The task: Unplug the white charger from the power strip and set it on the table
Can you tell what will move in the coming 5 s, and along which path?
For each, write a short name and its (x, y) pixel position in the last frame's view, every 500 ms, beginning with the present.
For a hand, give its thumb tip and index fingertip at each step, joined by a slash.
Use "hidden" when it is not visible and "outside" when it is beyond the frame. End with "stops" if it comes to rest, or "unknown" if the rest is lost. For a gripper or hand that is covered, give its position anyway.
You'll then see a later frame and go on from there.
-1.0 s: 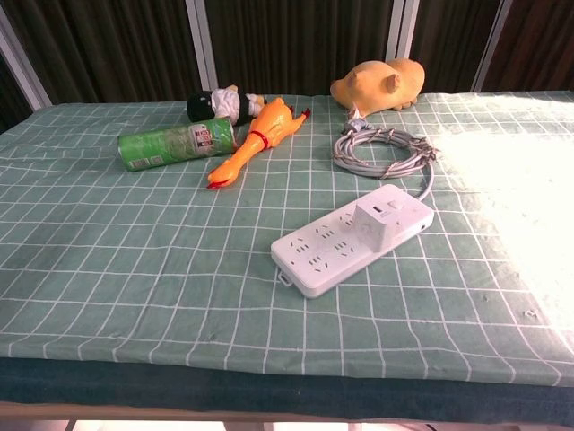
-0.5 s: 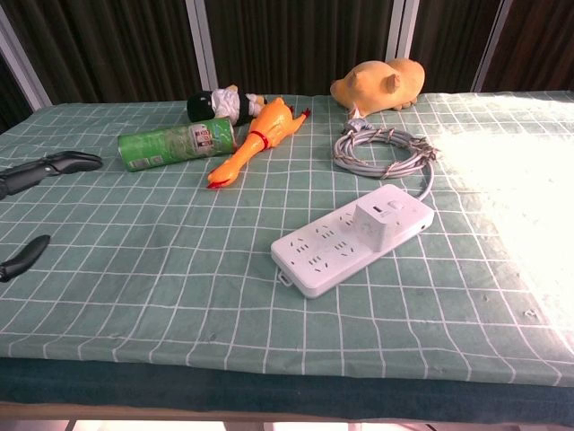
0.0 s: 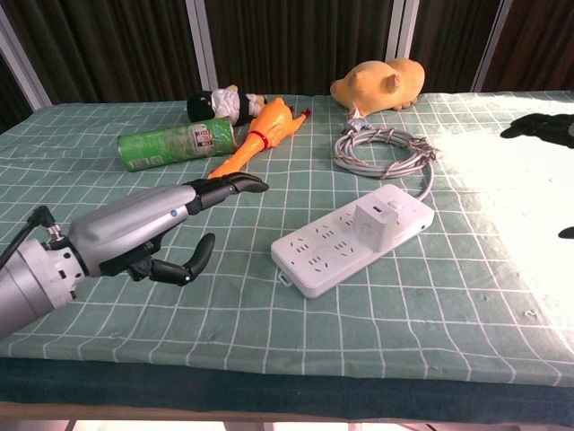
white charger: (375, 224) (375, 224) (375, 224) (375, 224) (373, 224) (370, 224) (369, 225) (367, 225) (364, 223) (363, 218) (381, 204)
left robot hand: (212, 235)/(267, 188) (269, 277)/(325, 236) (293, 288)/(346, 248) (308, 297)/(360, 259) (310, 301)/(363, 265) (306, 302)/(359, 267) (304, 303)/(357, 267) (301, 301)/(354, 265) stops
right robot hand: (560, 235)/(501, 136) (490, 242)/(433, 154) (465, 245)/(408, 160) (439, 252)/(383, 169) (414, 261)/(358, 179) (392, 264)/(345, 199) (380, 259)/(346, 210) (373, 255)/(346, 214) (370, 253)/(342, 212) (370, 248)/(342, 208) (387, 235)/(359, 194)

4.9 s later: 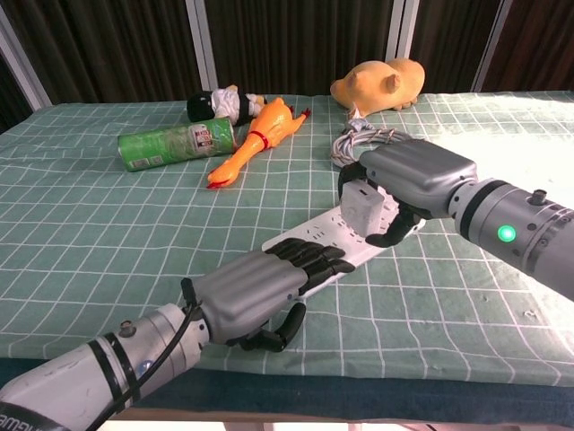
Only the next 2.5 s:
white charger: (362, 208) (458, 188) (556, 206) (539, 252) stops
left robot hand: (300, 304)/(354, 268) (289, 277)/(344, 239) (273, 257)/(324, 209) (251, 254)/(300, 199) outside outside
right robot hand: (367, 239)/(341, 198) (469, 217)/(433, 180) (572, 232)/(527, 189) (572, 262)/(502, 200) outside outside

